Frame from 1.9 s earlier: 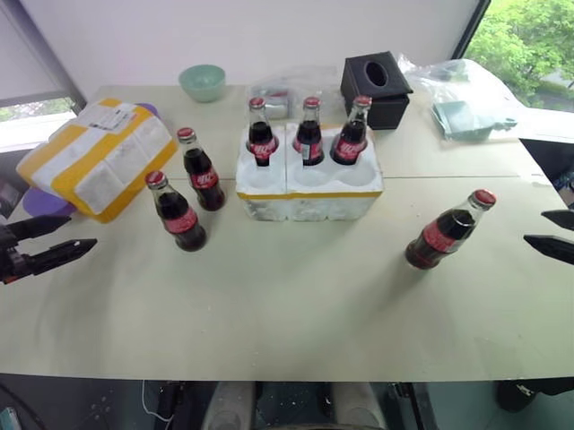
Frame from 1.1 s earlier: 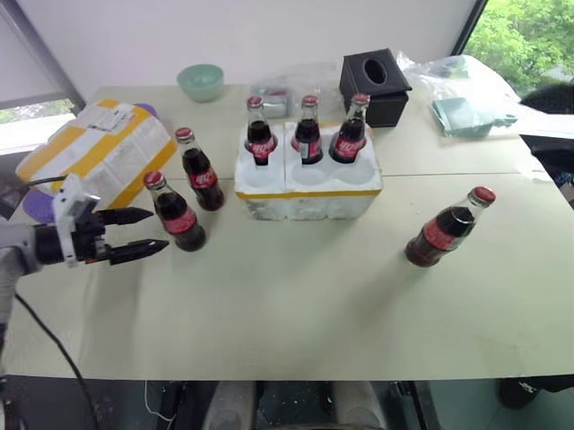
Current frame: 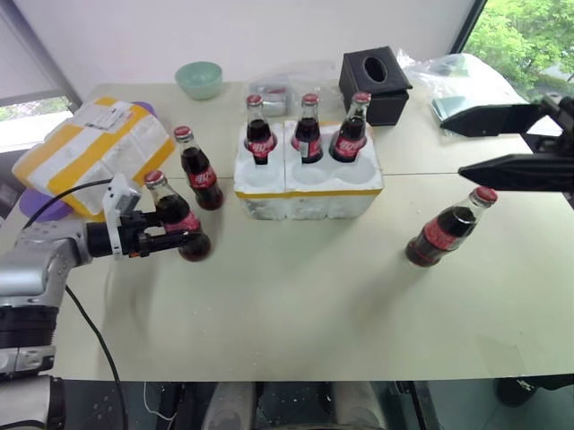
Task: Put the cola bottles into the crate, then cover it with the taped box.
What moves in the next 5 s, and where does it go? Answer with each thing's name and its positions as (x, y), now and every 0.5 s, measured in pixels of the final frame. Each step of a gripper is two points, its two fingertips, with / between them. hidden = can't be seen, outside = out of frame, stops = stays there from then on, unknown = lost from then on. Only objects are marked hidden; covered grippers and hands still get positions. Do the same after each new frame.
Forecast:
glass cola bottle: (178, 218) (229, 175) (292, 123) (326, 107) (330, 135) (322, 162) (312, 163) stops
left gripper: (187, 214)/(203, 235) (237, 177)/(251, 198) (302, 132)/(313, 152) (335, 113)/(347, 133) (337, 141)/(346, 159) (336, 148)/(345, 183) (303, 113)/(325, 142) (209, 156)/(229, 181) (155, 174)/(182, 194) (184, 169)/(210, 186) (206, 169)/(225, 182)
right gripper: (439, 125)/(457, 171) (437, 130)/(445, 174) (435, 134)/(431, 176) (435, 131)/(429, 171) (436, 129)/(424, 166) (434, 133)/(420, 168) (430, 137)/(416, 170) (425, 137)/(413, 171) (429, 138)/(415, 173) (425, 137)/(410, 171) (422, 138)/(407, 169)

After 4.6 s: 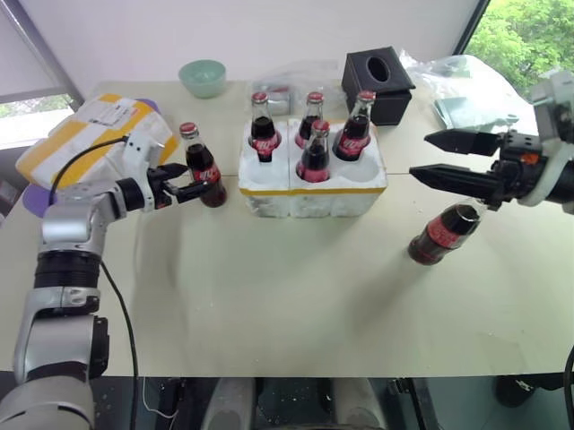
glass cola bottle: (201, 171) (203, 169) (203, 97) (251, 113) (260, 144) (262, 164) stops
left gripper: (190, 168)/(216, 185) (210, 169)/(228, 182) (220, 107)/(236, 124) (262, 123)/(275, 141) (268, 150)/(279, 172) (257, 144)/(269, 174) (217, 120)/(225, 154) (238, 153)/(239, 191) (243, 150)/(247, 188) (245, 148)/(251, 187) (249, 151)/(254, 190)
right gripper: (424, 137)/(409, 170) (422, 138)/(406, 168) (422, 138)/(406, 168) (426, 143)/(409, 173) (429, 147)/(411, 175) (439, 144)/(419, 173) (494, 149)/(464, 181) (517, 222)/(475, 240) (500, 245)/(458, 249) (478, 232)/(440, 236) (454, 220)/(420, 227)

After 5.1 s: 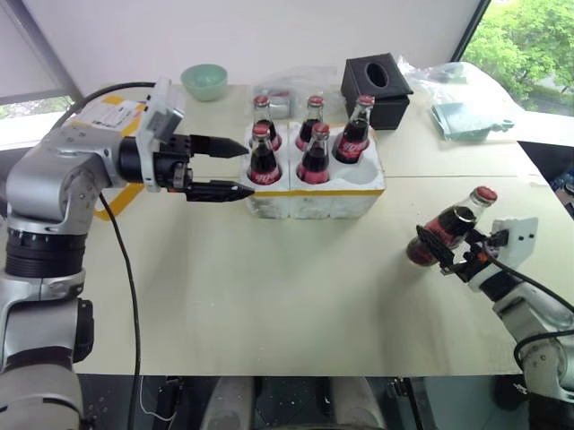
glass cola bottle: (449, 228) (468, 211) (423, 121) (380, 127) (365, 148) (359, 162) stops
white foam box with yellow tape: (96, 158) (96, 158) (96, 158) (96, 158) (96, 158) (96, 158) (96, 158) (96, 158) (96, 156) (95, 149) (103, 118)
left gripper: (249, 151)/(255, 191) (254, 154)/(260, 194) (260, 156)/(267, 197) (258, 156)/(266, 197) (232, 146)/(248, 185) (171, 129)/(200, 164) (120, 153)/(152, 186) (70, 177)/(104, 207) (52, 184)/(84, 209) (51, 177)/(76, 196) (54, 142)/(73, 160)
right gripper: (449, 218)/(416, 226) (463, 201)/(432, 208) (415, 120)/(384, 128) (376, 131)/(345, 142) (393, 132)/(362, 149) (452, 105)/(416, 131) (448, 116)/(419, 149) (443, 126)/(422, 167) (455, 128)/(433, 171) (465, 129)/(441, 171) (469, 131)/(443, 171)

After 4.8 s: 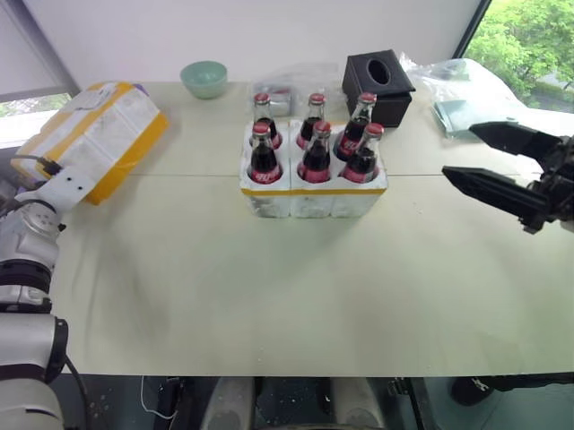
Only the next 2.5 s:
white foam box with yellow tape: (91, 142) (119, 81) (220, 74) (308, 72) (320, 110) (316, 128)
left gripper: (48, 170)/(66, 186) (65, 100)/(82, 121) (141, 84)/(151, 109) (210, 75)/(215, 104) (232, 83)/(231, 118) (213, 121)/(213, 164)
right gripper: (468, 128)/(441, 169) (470, 136)/(446, 175) (472, 142)/(445, 177) (475, 145)/(446, 176) (472, 147)/(444, 175) (475, 151)/(445, 179)

